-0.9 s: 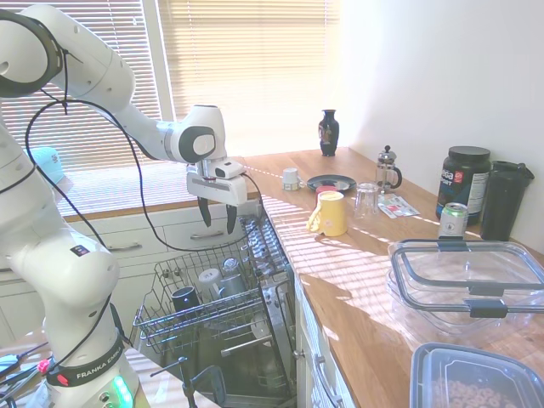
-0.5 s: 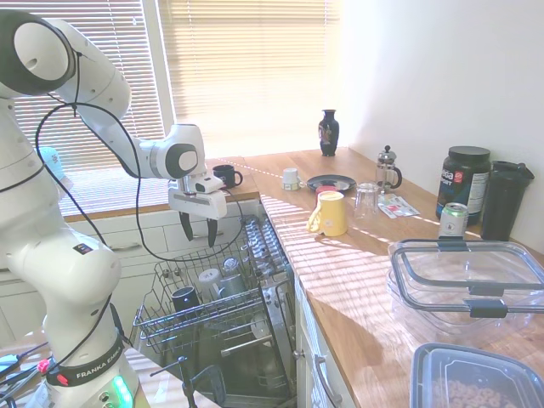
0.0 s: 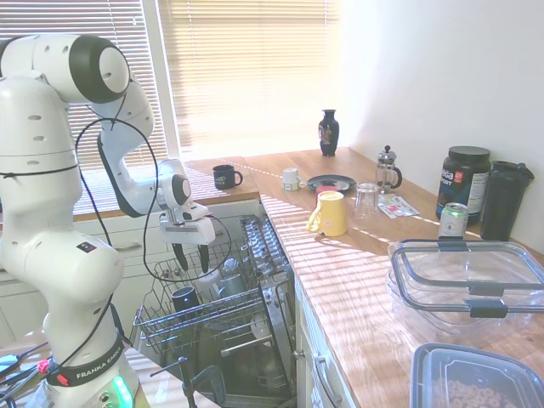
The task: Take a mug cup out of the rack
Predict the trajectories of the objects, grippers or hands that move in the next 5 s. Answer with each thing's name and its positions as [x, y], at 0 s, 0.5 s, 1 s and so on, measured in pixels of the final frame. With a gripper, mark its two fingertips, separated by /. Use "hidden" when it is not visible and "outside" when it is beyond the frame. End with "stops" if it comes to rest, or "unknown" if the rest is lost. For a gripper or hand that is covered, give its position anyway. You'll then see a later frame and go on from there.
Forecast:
gray mug: [232, 287] [232, 287] [232, 287] [232, 287] [232, 287] [232, 287] [234, 285] [238, 283] [239, 281] [234, 277] [225, 272]
gripper: [205, 269]/[187, 267] [219, 284]/[202, 283] [226, 293]/[209, 291] [234, 299]/[217, 298] [240, 303]/[223, 303] [239, 302]/[222, 302] [231, 296]/[223, 296] [232, 297]/[230, 297] [231, 297]/[231, 297] [227, 296]/[226, 296] [218, 283]/[217, 283]

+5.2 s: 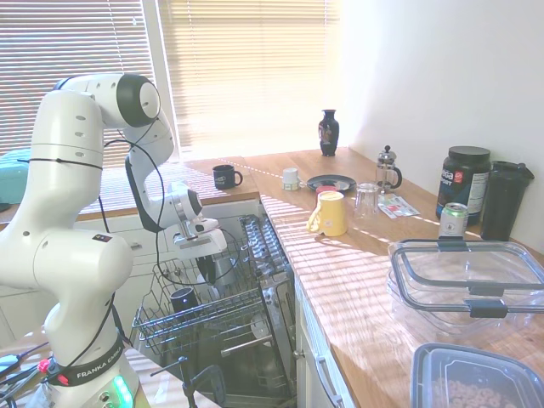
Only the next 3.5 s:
gray mug: [221, 270] [205, 252] [230, 219] [254, 196] [269, 201] [277, 202] [286, 200] [289, 199]
gripper: [213, 281]/[213, 281] [197, 264]/[196, 264] [221, 231]/[221, 230] [248, 205]/[247, 205] [264, 211]/[263, 211] [272, 213]/[271, 213] [282, 210]/[281, 210] [284, 210]/[283, 209]

